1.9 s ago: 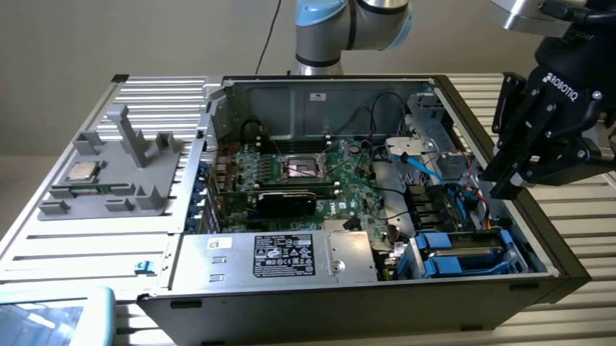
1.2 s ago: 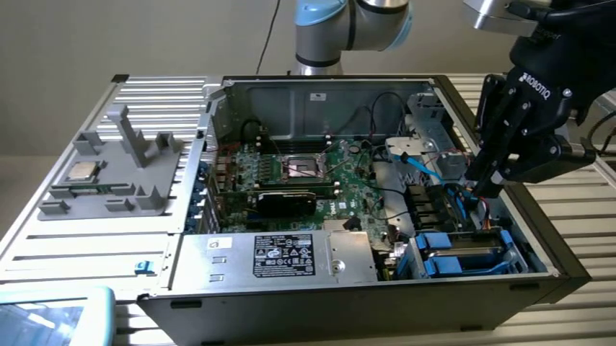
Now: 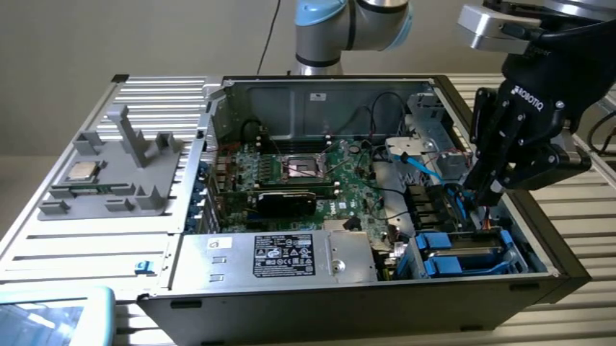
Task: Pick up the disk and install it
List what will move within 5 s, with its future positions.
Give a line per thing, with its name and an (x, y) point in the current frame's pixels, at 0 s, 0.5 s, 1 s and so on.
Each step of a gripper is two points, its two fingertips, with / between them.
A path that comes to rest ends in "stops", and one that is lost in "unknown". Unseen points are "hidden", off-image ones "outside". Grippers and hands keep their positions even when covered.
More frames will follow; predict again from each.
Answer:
gripper: (476, 187)/(485, 200) (475, 189)/(485, 202) (468, 188)/(478, 201) (465, 189)/(474, 203) (461, 189)/(470, 202) (462, 190)/(471, 203) (461, 192)/(470, 205) (461, 193)/(470, 206) (463, 198)/(466, 202) stops

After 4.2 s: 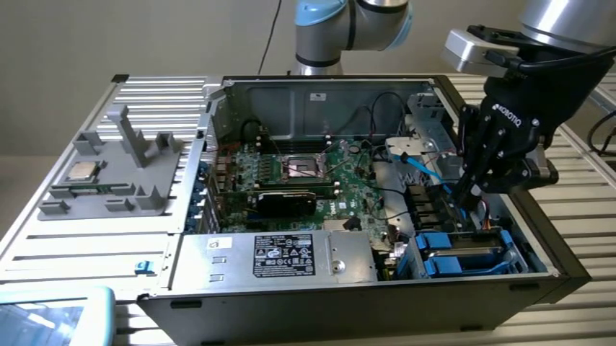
gripper: (463, 198)/(466, 201) (464, 200)/(467, 204) (465, 202)/(468, 206) (467, 206)/(470, 210) (470, 212)/(473, 216) stops

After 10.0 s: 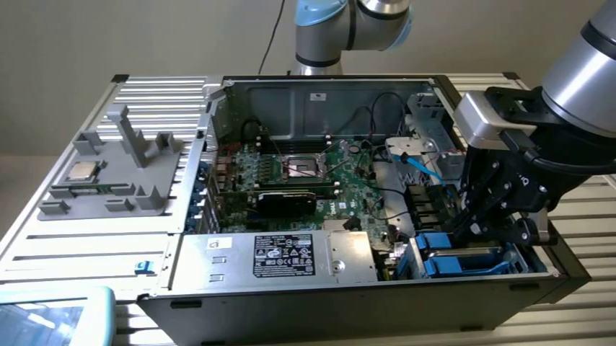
gripper: (463, 226)/(465, 231) (463, 226)/(465, 231) (463, 226)/(465, 231) (464, 227)/(466, 231) (463, 228)/(465, 232) (463, 228)/(465, 232) (463, 224)/(467, 234) (468, 213)/(476, 228) (476, 206)/(484, 222) (482, 204)/(490, 220) (482, 204)/(490, 220)

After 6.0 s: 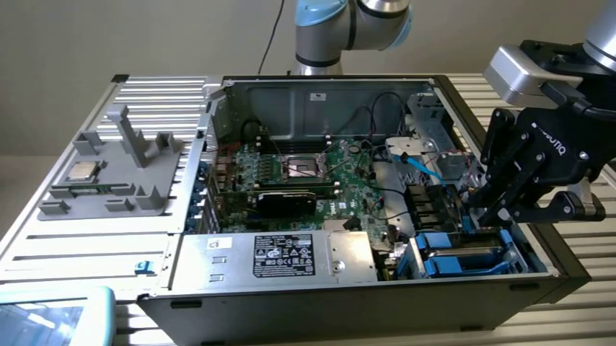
gripper: (482, 204)/(490, 219) (485, 209)/(487, 212) (480, 199)/(480, 200) (480, 197)/(480, 198) (479, 196)/(480, 197) (478, 194)/(478, 194) (476, 192)/(477, 192) (475, 190)/(475, 191) (473, 189)/(473, 189) stops

